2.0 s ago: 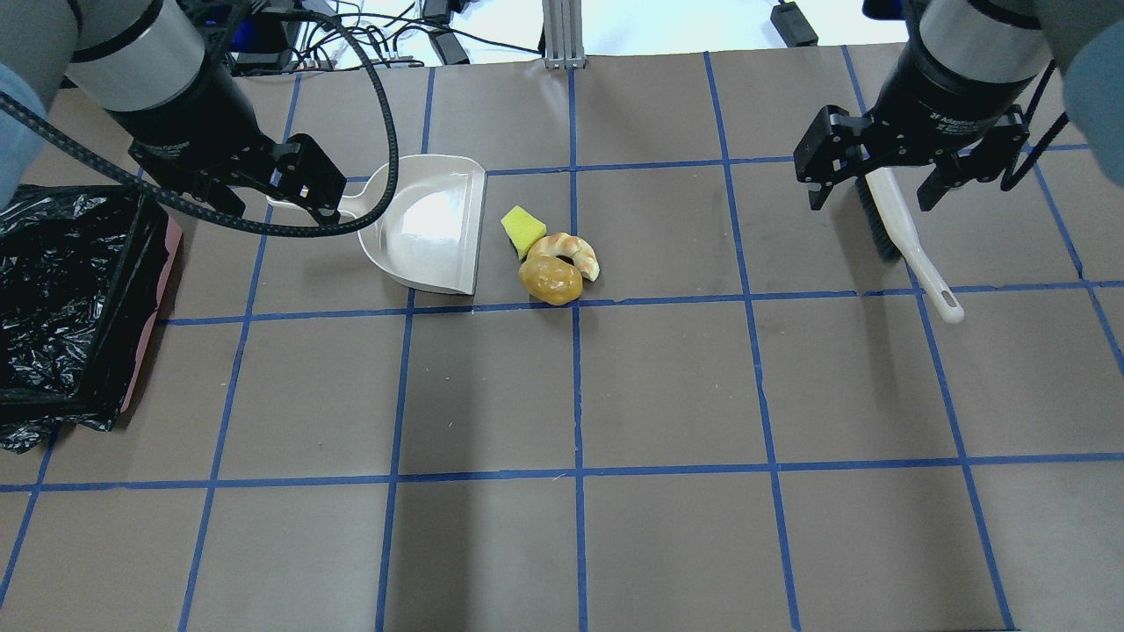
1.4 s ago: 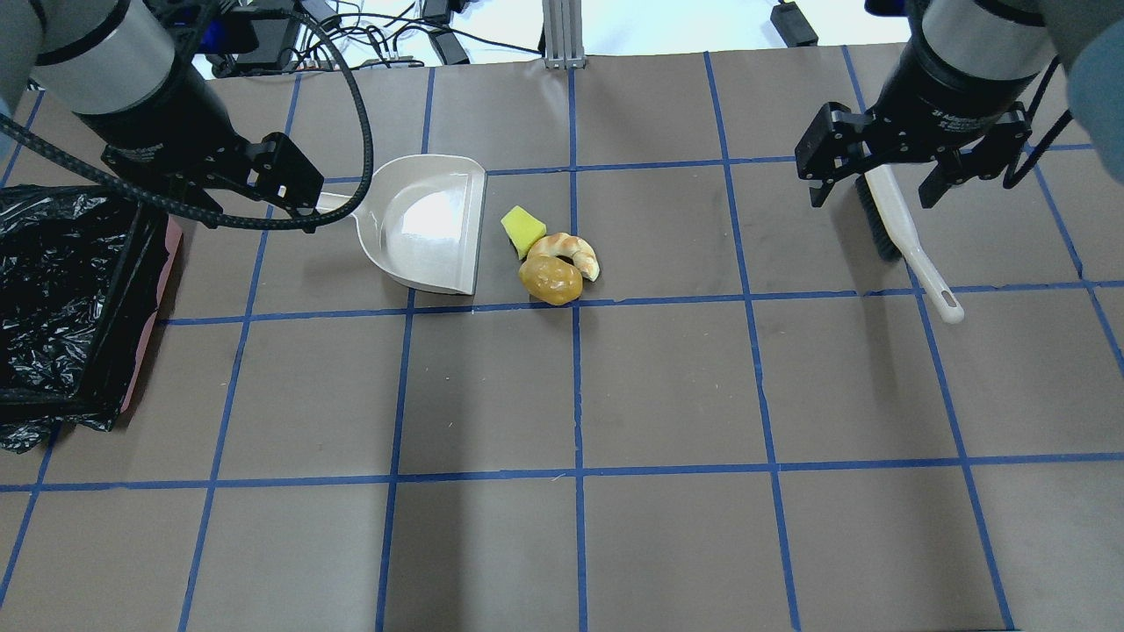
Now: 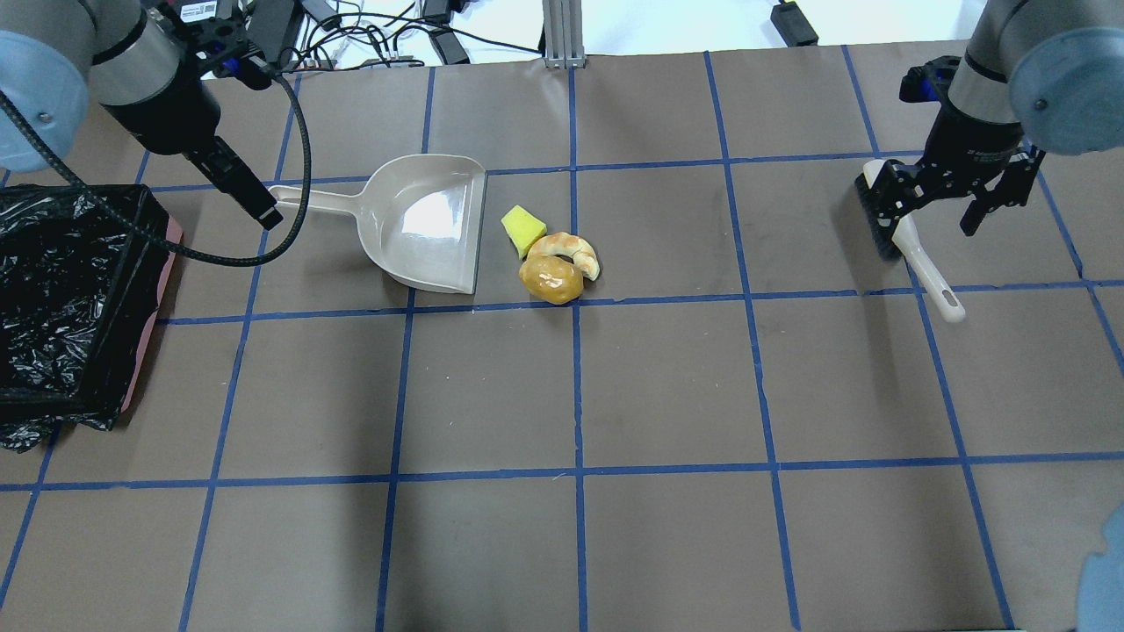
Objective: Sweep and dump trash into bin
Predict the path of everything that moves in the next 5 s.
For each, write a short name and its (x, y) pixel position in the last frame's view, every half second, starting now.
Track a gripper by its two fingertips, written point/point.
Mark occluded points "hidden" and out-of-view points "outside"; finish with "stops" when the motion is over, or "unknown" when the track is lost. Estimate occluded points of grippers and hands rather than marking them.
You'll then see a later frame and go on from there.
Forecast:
white brush with black bristles: (904, 235) (904, 235) (904, 235) (904, 235) (903, 233) (893, 232) (863, 239) (833, 246) (775, 270) (723, 293) (670, 322)
robot's left gripper: (234, 185)/(276, 225) (270, 172)/(281, 223) (308, 166)/(302, 218) (332, 171)/(321, 222) (334, 168)/(323, 219) (345, 179)/(335, 226) (350, 187)/(341, 233) (355, 198)/(347, 239) (360, 210)/(355, 235) (359, 222)/(358, 227) (361, 225)/(360, 230)
robot's right gripper: (889, 238)/(965, 232) (919, 272)/(984, 260) (910, 296)/(969, 285) (914, 302)/(956, 293) (924, 302)/(942, 298) (921, 295)/(940, 292) (887, 300)/(909, 299) (834, 313)/(856, 313) (755, 335)/(777, 338) (699, 354)/(720, 359) (634, 379)/(653, 386)

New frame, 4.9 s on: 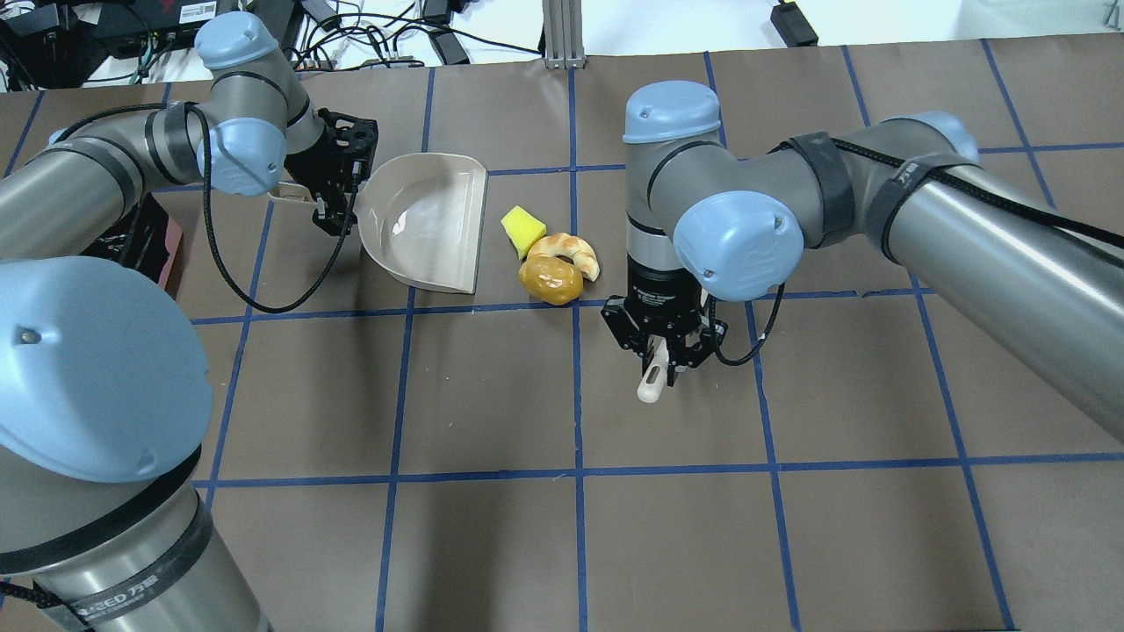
white brush with black bristles: (681, 318) (635, 333) (598, 337) (586, 319) (567, 294) (553, 283) (541, 275) (528, 267) (509, 256) (493, 254) (477, 254)
yellow-green sponge: (523, 230) (523, 230) (523, 230) (523, 230) (516, 223) (503, 215) (488, 207) (474, 200) (461, 184) (439, 184) (417, 187)
pale croissant: (565, 255) (565, 255) hidden hidden hidden hidden hidden hidden (494, 212) (473, 214) (452, 218)
golden-brown bun: (550, 279) (550, 279) (550, 279) hidden hidden hidden hidden hidden hidden hidden (448, 244)
robot's right gripper: (648, 376)/(668, 382) (586, 393)/(603, 401) (552, 391)/(570, 399) (538, 366)/(554, 374) (526, 348)/(542, 356) (512, 337)/(528, 345) (502, 329)/(518, 337) (494, 324)/(510, 332) (480, 312)/(496, 319) (468, 309)/(485, 315) (452, 316)/(470, 320)

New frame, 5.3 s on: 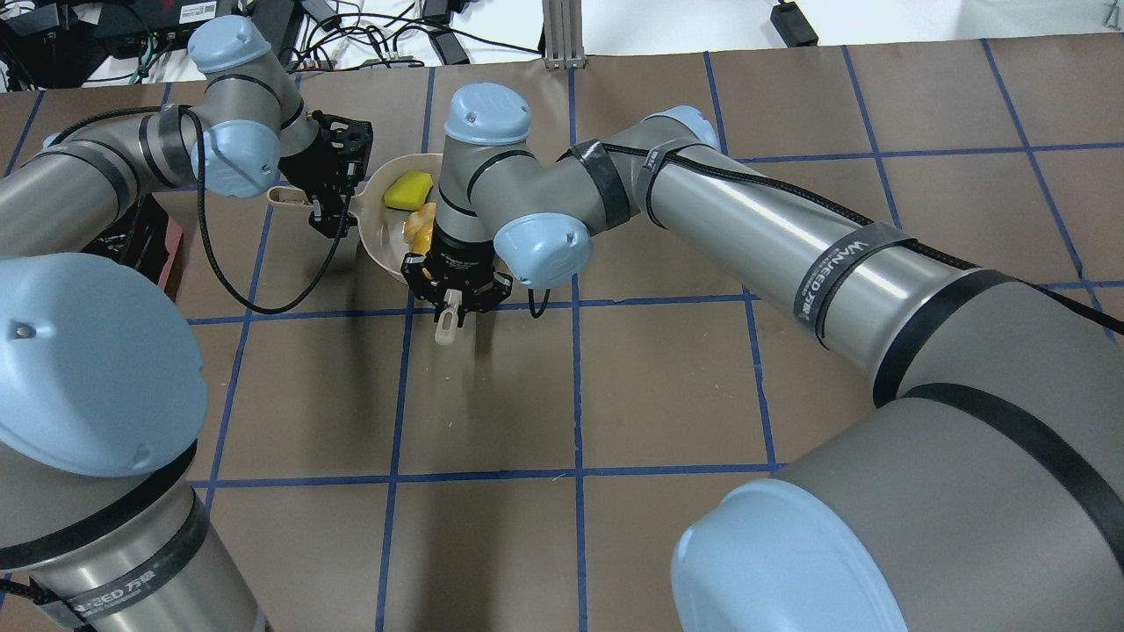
beige dustpan: (406, 216) (404, 214) (404, 214) (405, 214) (403, 210) (394, 199) (364, 175) (293, 161) (151, 183) (34, 220) (0, 267)
white brush with black bristles: (465, 256) (445, 256) (463, 247) (538, 213) (645, 197) (725, 216) (817, 216) (890, 212) (900, 221) (906, 226) (905, 228)
yellow-green sponge: (407, 190) (403, 185) (405, 184) (406, 186) (402, 182) (394, 173) (365, 153) (295, 143) (151, 163) (58, 176) hidden
pale croissant: (439, 223) (426, 220) (436, 218) (439, 216) (436, 209) (430, 197) (405, 173) (338, 159) (198, 179) (64, 213) hidden
golden-brown bun: (436, 248) (420, 248) (424, 248) (425, 249) (424, 244) (418, 233) (390, 211) (319, 199) (176, 222) (48, 261) hidden
robot's left gripper: (358, 227)/(357, 231) (360, 222)/(359, 227) (362, 221)/(361, 226) (360, 223)/(359, 228) (363, 221)/(362, 226) (354, 214)/(354, 219) (336, 200)/(336, 204) (254, 189)/(253, 194) (116, 218)/(115, 223) outside outside
robot's right gripper: (439, 319)/(457, 323) (423, 319)/(441, 323) (445, 309)/(463, 313) (511, 280)/(529, 285) (613, 269)/(633, 273) (754, 291)/(775, 293) (876, 285)/(896, 285) (911, 276)/(930, 275) (924, 284)/(943, 283) (926, 290)/(944, 289) (917, 288)/(951, 286)

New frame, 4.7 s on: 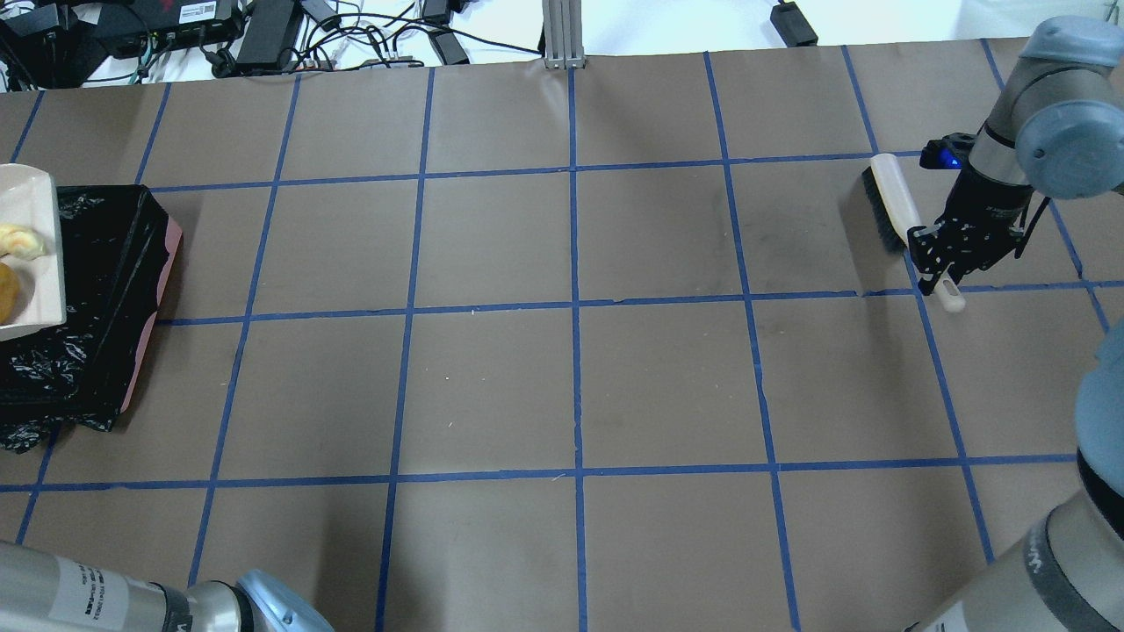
beige dustpan: (0, 251) (0, 281) (0, 287) (0, 271) (0, 268) (25, 258) (122, 226) (218, 194) (318, 191) (377, 184) (396, 194)
yellow-green sponge: hidden hidden hidden (0, 281) (25, 316) (46, 344) (46, 344) (46, 344) (46, 344) hidden hidden
pale croissant: (5, 242) hidden (1, 290) (20, 324) (57, 323) (86, 320) (86, 320) (86, 320) (86, 320) hidden hidden
golden-brown bun: (0, 293) hidden hidden (49, 370) (49, 370) (49, 370) (49, 370) (49, 370) (49, 370) hidden hidden
robot's left gripper: outside outside outside outside outside outside outside (150, 189)/(148, 194) (269, 200)/(268, 205) (337, 192)/(337, 197) (355, 194)/(355, 199)
robot's right gripper: (925, 290)/(943, 289) (908, 283)/(966, 281) (911, 271)/(976, 268) (945, 234)/(1020, 229) (974, 215)/(1062, 208) (892, 199)/(985, 195) (826, 153)/(928, 152) (806, 158)/(906, 157) (807, 155)/(906, 152) (805, 144)/(903, 141) (802, 159)/(899, 155)

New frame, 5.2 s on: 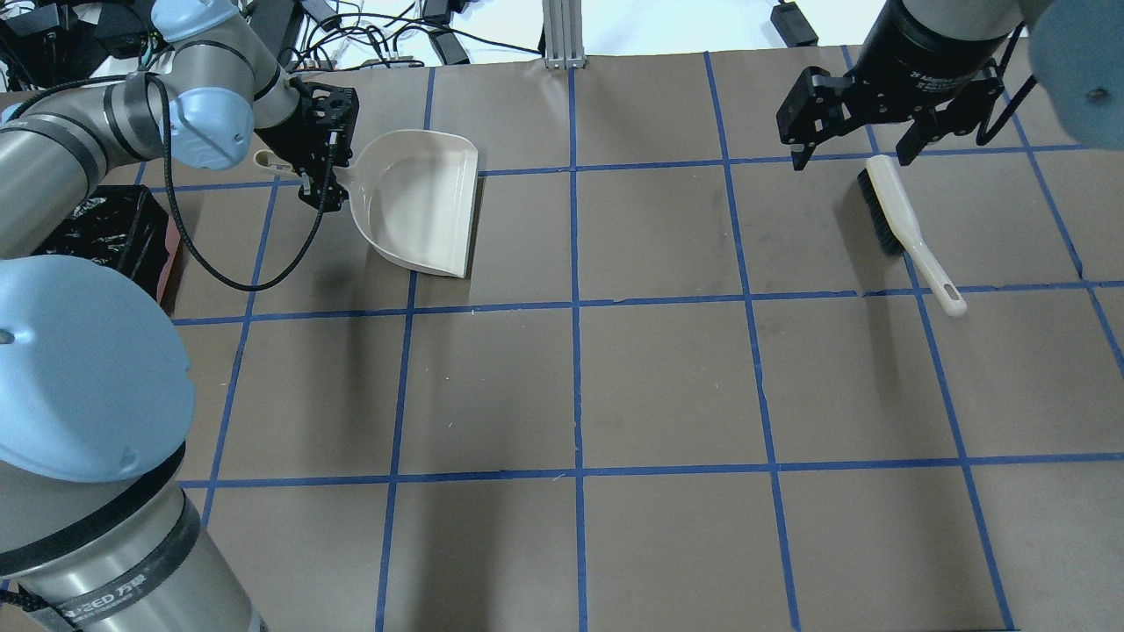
robot's left gripper: (355, 199)/(354, 203) (342, 211)/(341, 216) (340, 216)/(339, 220) (346, 218)/(345, 223) (349, 220)/(348, 225) (355, 205)/(348, 233) (345, 180)/(336, 226) (344, 166)/(336, 214) (346, 153)/(341, 202) (362, 136)/(372, 186) (342, 125)/(380, 166)

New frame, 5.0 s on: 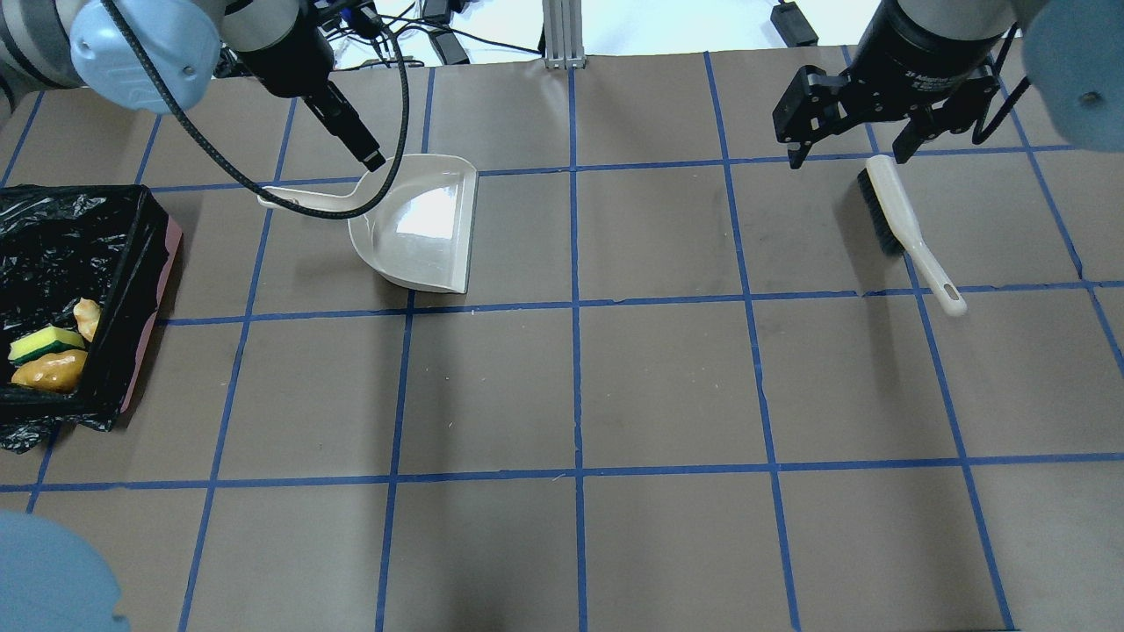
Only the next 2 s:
robot's left gripper: (341, 125)/(380, 165) (311, 133)/(375, 158) (278, 164)/(357, 176) (256, 187)/(338, 201) (251, 188)/(334, 203)

